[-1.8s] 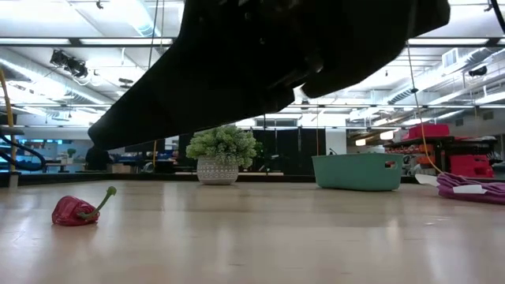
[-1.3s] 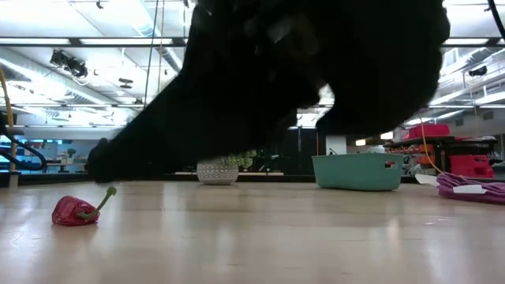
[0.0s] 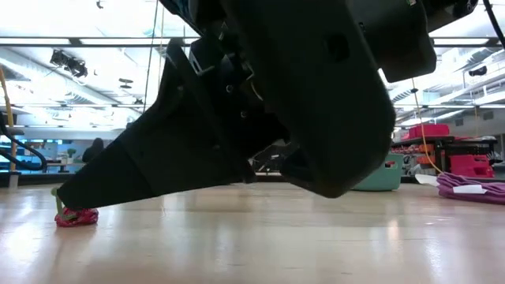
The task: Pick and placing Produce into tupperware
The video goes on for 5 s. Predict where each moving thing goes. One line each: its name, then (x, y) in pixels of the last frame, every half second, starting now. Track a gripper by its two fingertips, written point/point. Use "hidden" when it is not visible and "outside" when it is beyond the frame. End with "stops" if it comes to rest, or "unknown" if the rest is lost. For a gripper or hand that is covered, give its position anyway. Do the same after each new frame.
red pepper with green stem: (75, 211) hidden hidden (80, 211) (106, 177) (287, 120) (370, 143) hidden hidden hidden hidden
robot's right gripper: (64, 198)/(89, 184) (31, 166)/(65, 159) outside outside (50, 170)/(51, 169) (255, 93)/(255, 93) (377, 133)/(377, 133) (367, 144)/(367, 144) (351, 131)/(355, 130) (379, 52)/(376, 65) outside/(420, 17)

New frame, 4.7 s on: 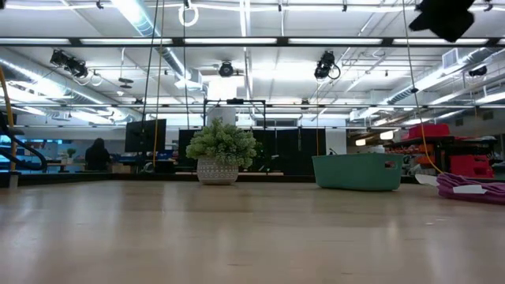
robot's left gripper: outside outside outside outside (148, 26)/(144, 21) (156, 45)/(152, 41) (154, 55)/(151, 51) (152, 64)/(149, 61) (149, 78)/(145, 75) (150, 80)/(146, 75) (144, 42)/(140, 37)
robot's right gripper: (417, 13)/(409, 31) (439, 19)/(425, 38) outside (444, 18)/(417, 35) (390, 66)/(380, 73) (382, 86)/(375, 92) (382, 90)/(376, 97) (382, 90)/(376, 97) (382, 90)/(376, 97) (387, 62)/(380, 72) (391, 48)/(384, 59)

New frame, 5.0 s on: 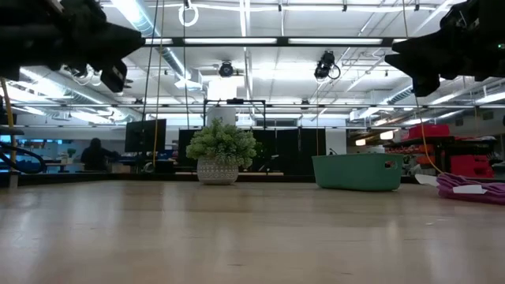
robot's left gripper: (144, 42)/(140, 37) (123, 3)/outside (113, 46)/(106, 39) (113, 47)/(107, 41) (113, 47)/(107, 41) (113, 47)/(106, 41) (113, 48)/(106, 41) (112, 47)/(107, 42) (113, 48)/(107, 41) (107, 53)/(100, 48) (105, 58)/(98, 54)
robot's right gripper: (391, 48)/(384, 59) (391, 47)/(384, 59) (391, 47)/(384, 59) (391, 47)/(384, 59) (392, 47)/(384, 58) (397, 65)/(390, 74) (399, 64)/(390, 74) stops

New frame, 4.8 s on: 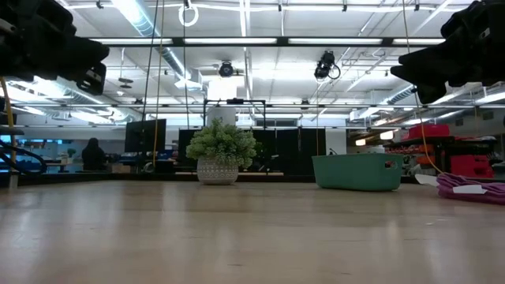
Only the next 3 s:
robot's left gripper: (105, 57)/(99, 53) (105, 44)/(98, 39) stops

